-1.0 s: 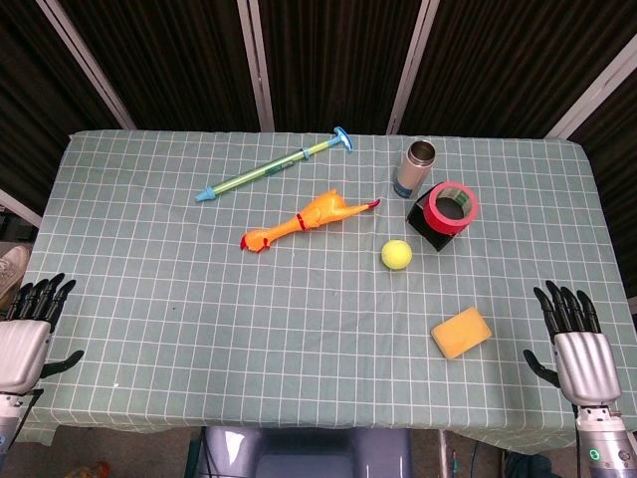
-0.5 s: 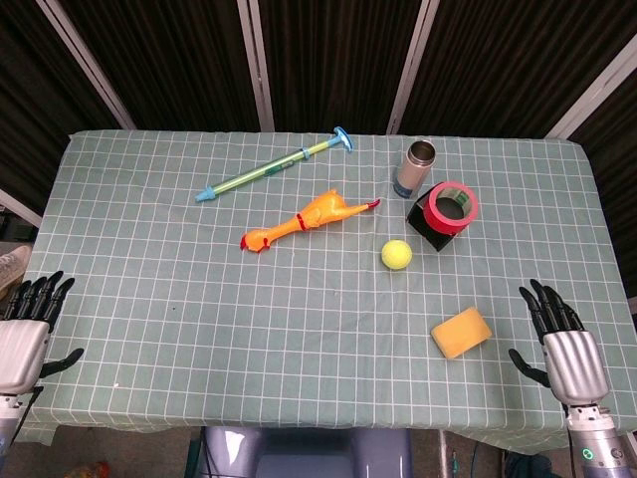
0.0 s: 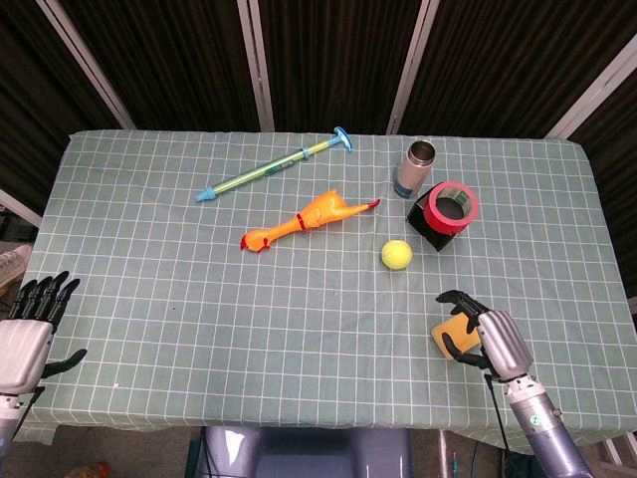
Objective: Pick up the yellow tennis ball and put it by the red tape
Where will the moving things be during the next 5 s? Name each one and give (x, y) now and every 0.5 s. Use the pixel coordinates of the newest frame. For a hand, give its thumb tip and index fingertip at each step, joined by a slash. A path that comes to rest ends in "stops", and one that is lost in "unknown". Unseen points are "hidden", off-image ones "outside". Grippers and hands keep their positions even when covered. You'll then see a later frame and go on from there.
yellow tennis ball: (396, 255) (396, 255) (396, 255) (396, 255) (397, 251) (402, 239) (402, 241) (409, 235) (418, 228) (423, 226) hidden
orange sponge: (461, 333) (461, 333) (461, 333) (461, 333) (461, 333) (460, 332) (459, 332) (459, 330) (461, 327) (469, 321) (475, 317)
left robot hand: (86, 352)/(80, 280) (82, 346)/(73, 274) (79, 344)/(69, 273) (76, 343)/(65, 272) (76, 341)/(65, 271) (77, 340)/(67, 270) stops
right robot hand: (444, 334)/(436, 299) (415, 301)/(398, 282) (394, 288)/(376, 273) (393, 279)/(375, 267) (393, 274)/(376, 263) (394, 267)/(377, 256) (393, 261)/(375, 244) (394, 255)/(379, 235) (402, 252)/(387, 230) (408, 245)/(395, 218) (412, 241)/(399, 213)

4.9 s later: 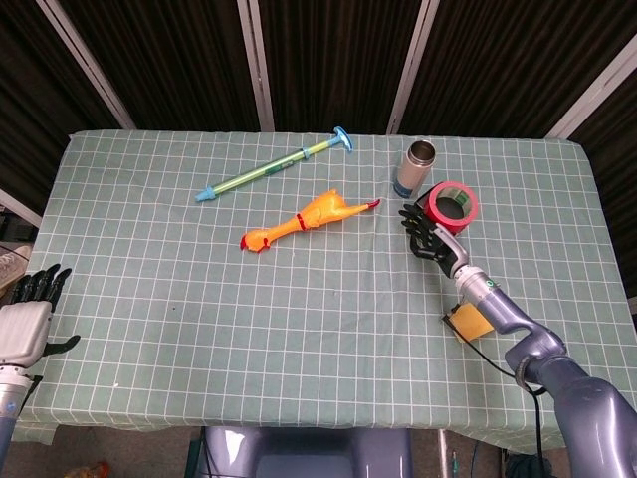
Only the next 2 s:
right robot hand: (412, 239)/(399, 211) (412, 248)/(399, 222) (414, 246)/(403, 214) (415, 252)/(403, 218) (410, 283)/(393, 246)

